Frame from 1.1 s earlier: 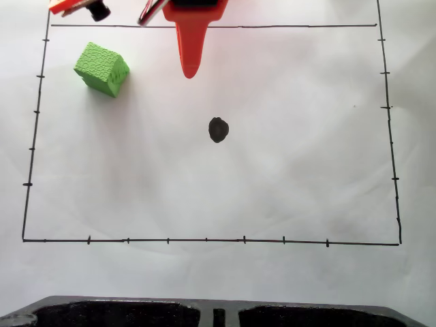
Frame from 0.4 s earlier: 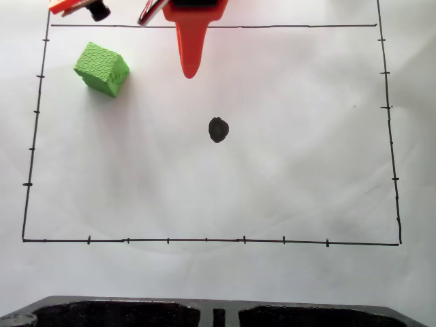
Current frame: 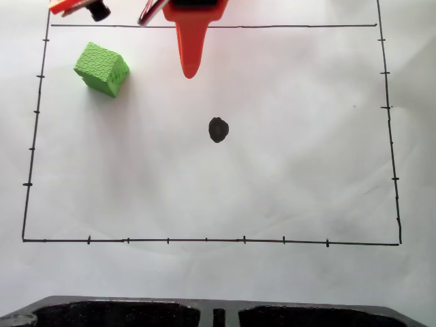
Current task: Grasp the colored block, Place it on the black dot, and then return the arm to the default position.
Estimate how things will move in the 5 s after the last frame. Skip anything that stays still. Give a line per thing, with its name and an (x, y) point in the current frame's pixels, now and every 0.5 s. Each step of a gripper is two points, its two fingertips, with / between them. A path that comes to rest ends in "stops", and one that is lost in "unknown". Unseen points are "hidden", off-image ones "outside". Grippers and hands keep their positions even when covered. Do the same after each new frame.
green foam block: (102, 69) (102, 69) (102, 69) (102, 69) (102, 69) (102, 69) (102, 69) (102, 69) (104, 66) (113, 87) (200, 121)
orange robot gripper: (189, 77)/(190, 73) (188, 77)/(188, 73) (178, 62)/(179, 58) (140, 52)/(144, 42) (85, 46)/(93, 27) (70, 65)/(93, 22) (74, 90)/(102, 36) (87, 103)/(110, 50) (99, 87)/(113, 55) (111, 110)/(121, 76) (204, 144)/(199, 109)

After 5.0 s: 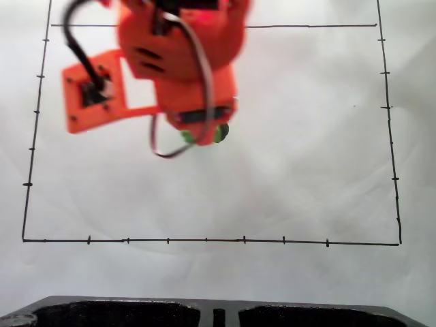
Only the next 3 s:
green foam block: (200, 121) (217, 123) stops
orange robot gripper: (204, 144)/(199, 109) (224, 148)/(217, 112) (226, 160)/(215, 110) (227, 136)/(209, 86) (192, 67)/(175, 30) (171, 43)/(172, 39) (172, 69)/(174, 65)

